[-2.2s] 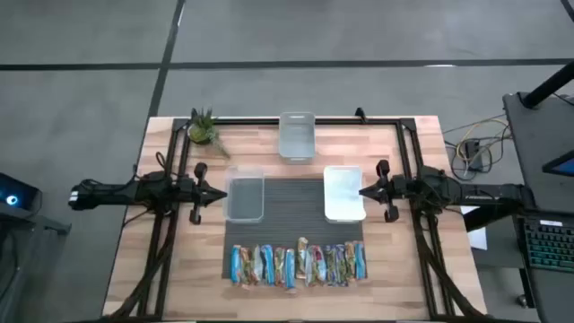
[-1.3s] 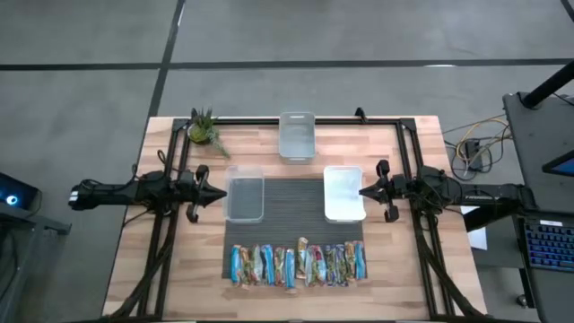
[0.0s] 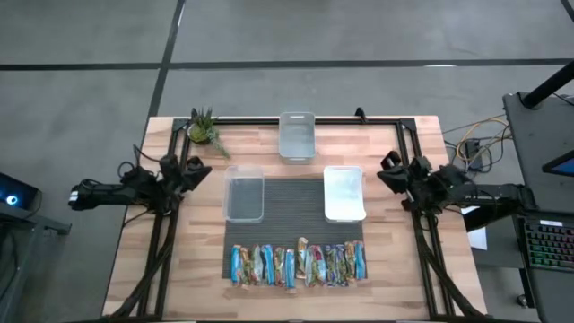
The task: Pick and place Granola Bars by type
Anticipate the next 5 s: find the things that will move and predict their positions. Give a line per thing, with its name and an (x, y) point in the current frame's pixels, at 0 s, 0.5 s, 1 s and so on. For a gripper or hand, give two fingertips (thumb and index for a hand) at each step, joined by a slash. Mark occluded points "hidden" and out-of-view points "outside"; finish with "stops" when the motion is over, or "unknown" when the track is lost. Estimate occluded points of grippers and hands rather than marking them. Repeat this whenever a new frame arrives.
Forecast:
robot's left gripper: (210, 168)/(210, 168) (186, 156)/(186, 156) (188, 146)/(188, 146) (191, 145)/(191, 145) (205, 157)/(205, 157) (224, 175)/(224, 175) (225, 177)/(225, 177) (227, 185)/(227, 185) (230, 190)/(230, 190) stops
robot's right gripper: (376, 173)/(376, 173) (391, 161)/(391, 161) (377, 154)/(377, 154) (378, 152)/(378, 152) (365, 166)/(365, 166) (356, 174)/(355, 174) stops

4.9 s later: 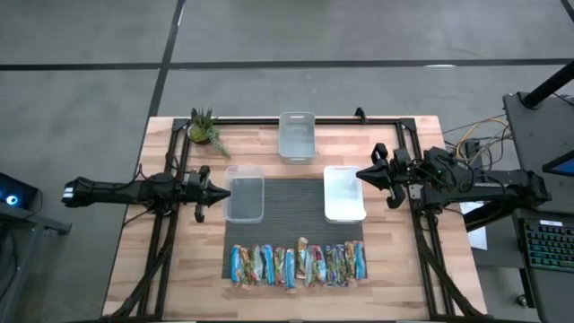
robot's right gripper: (355, 174)/(355, 174) (359, 170)/(359, 170) (362, 165)/(362, 165) (353, 169)/(353, 169) (335, 185)/(335, 185) (318, 209)/(318, 209) (319, 225)/(319, 225) (337, 242)/(337, 242) (351, 252)/(351, 252) (355, 249)/(355, 249) (353, 247)/(353, 247)

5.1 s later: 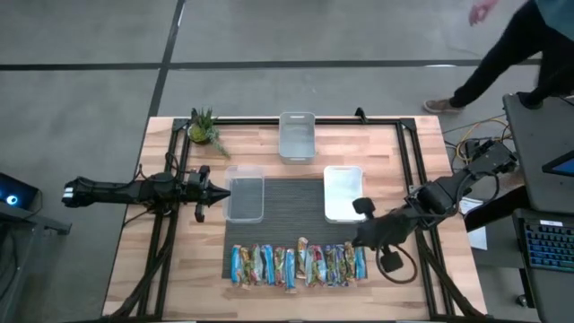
hand on the right: outside (512, 58)/(517, 65) (439, 62)/(444, 69) (391, 50)/(397, 57) (367, 22)/(373, 30) (224, 49)/(233, 55) (120, 51)/(130, 59) (73, 18)/(81, 31) outside outside outside
robot's right gripper: (352, 246)/(352, 246) (353, 247)/(353, 247) (365, 249)/(365, 249) (375, 257)/(375, 257) (379, 258)/(379, 258) (376, 260)/(376, 260) (371, 263)/(371, 263) (365, 264)/(365, 264) (366, 264)/(362, 264) stops

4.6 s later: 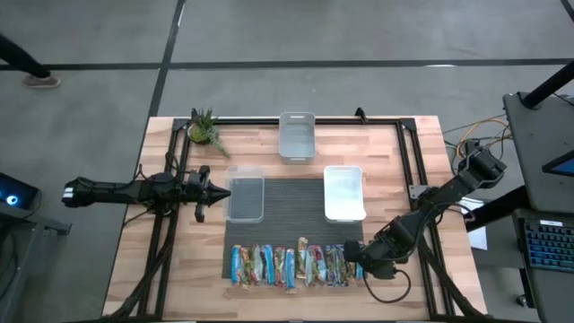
blue-wrapped granola bar: (360, 261) (360, 261) (360, 261) (360, 261) (360, 261) (360, 262) (361, 261) (351, 255) (325, 237) (279, 208) (265, 194)
robot's right gripper: (371, 262)/(361, 261) (369, 260)/(359, 260) (364, 257)/(354, 257) (363, 257)/(353, 257) (363, 257)/(355, 257) (361, 257)/(358, 257) (363, 257)/(360, 256) (354, 254)/(351, 252) (325, 237)/(323, 234) (283, 211)/(282, 208) (266, 190)/(265, 188)

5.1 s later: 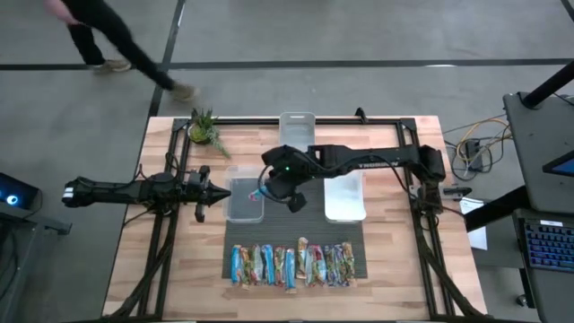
blue-wrapped granola bar: (262, 191) (265, 188) (260, 189) (252, 192) (246, 193) (245, 194) (246, 193) (246, 192) (246, 192) (245, 189) (244, 185)
hand on the right: (72, 16)/(74, 23) (177, 27)/(173, 35) (283, 16)/(279, 25) (381, 26)/(374, 34) (477, 34)/(468, 41) (551, 38)/(543, 45) outside outside outside outside outside
robot's right gripper: (266, 188)/(265, 186) (267, 185)/(265, 183) (260, 185)/(258, 183) (256, 187)/(254, 186) (242, 189)/(240, 187) (244, 188)/(242, 187) (243, 188)/(241, 187) (244, 185)/(241, 183) (245, 186)/(241, 182) (245, 186)/(242, 183) (246, 178)/(244, 175)

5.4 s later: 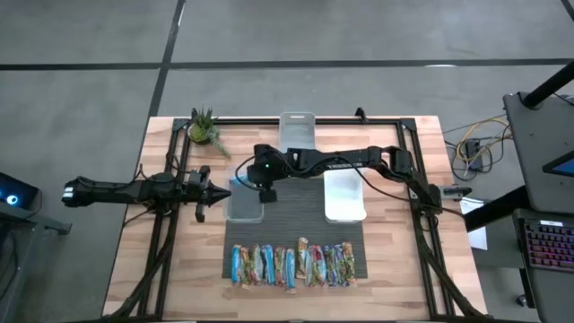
robot's right gripper: (249, 178)/(249, 175) (250, 180)/(251, 177) (248, 178)/(248, 175) (247, 179)/(248, 173) (245, 180)/(247, 173) (251, 178)/(251, 177) (284, 186)/(284, 186) (319, 208)/(319, 208) (361, 237)/(361, 237) (383, 253)/(383, 253) (380, 266)/(376, 265)

